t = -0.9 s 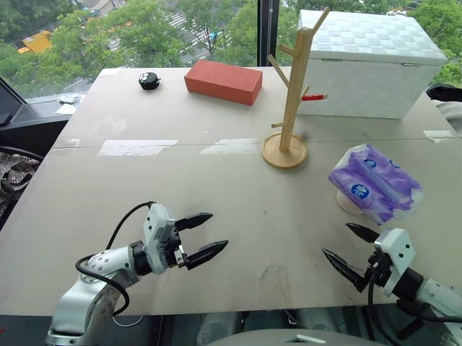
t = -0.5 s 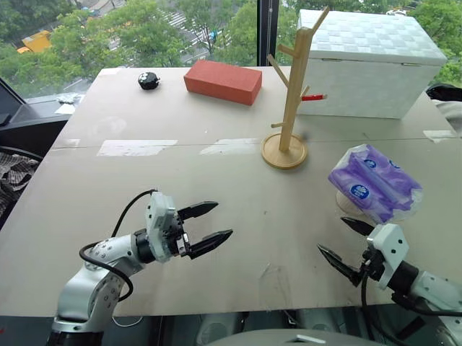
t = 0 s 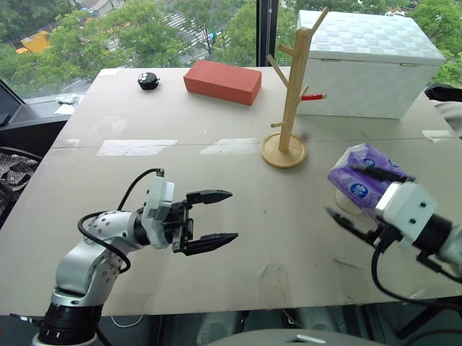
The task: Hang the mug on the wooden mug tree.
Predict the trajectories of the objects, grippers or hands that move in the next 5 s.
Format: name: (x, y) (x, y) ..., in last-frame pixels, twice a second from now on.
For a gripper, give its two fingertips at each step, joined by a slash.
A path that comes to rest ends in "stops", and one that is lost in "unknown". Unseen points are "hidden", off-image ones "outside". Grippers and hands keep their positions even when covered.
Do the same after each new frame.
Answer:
purple tissue pack: (375, 183) (380, 184) (388, 179) (428, 156) (441, 161) (434, 173) (429, 176) stops
pale pink mug: (366, 190) (366, 190) (366, 190) (366, 190) (366, 190) (366, 190) (366, 190) (366, 193) (355, 187) (336, 123) (307, 117)
left gripper: (232, 194)/(239, 234) (239, 195)/(245, 235) (243, 196)/(249, 237) (251, 186)/(259, 227) (261, 170)/(272, 211) (265, 161)/(278, 200) (264, 160)/(277, 198) (261, 164)/(273, 201) (247, 168)/(264, 200) (212, 182)/(234, 210) (197, 176)/(224, 206)
right gripper: (350, 166)/(325, 208) (380, 163)/(358, 202) (394, 170)/(373, 204) (434, 149)/(417, 178) (442, 162)/(424, 181) (417, 203)/(391, 218) (403, 213)/(376, 221) (391, 200)/(381, 205) (384, 185)/(377, 191) (365, 110)/(360, 118) (330, 95)/(326, 103)

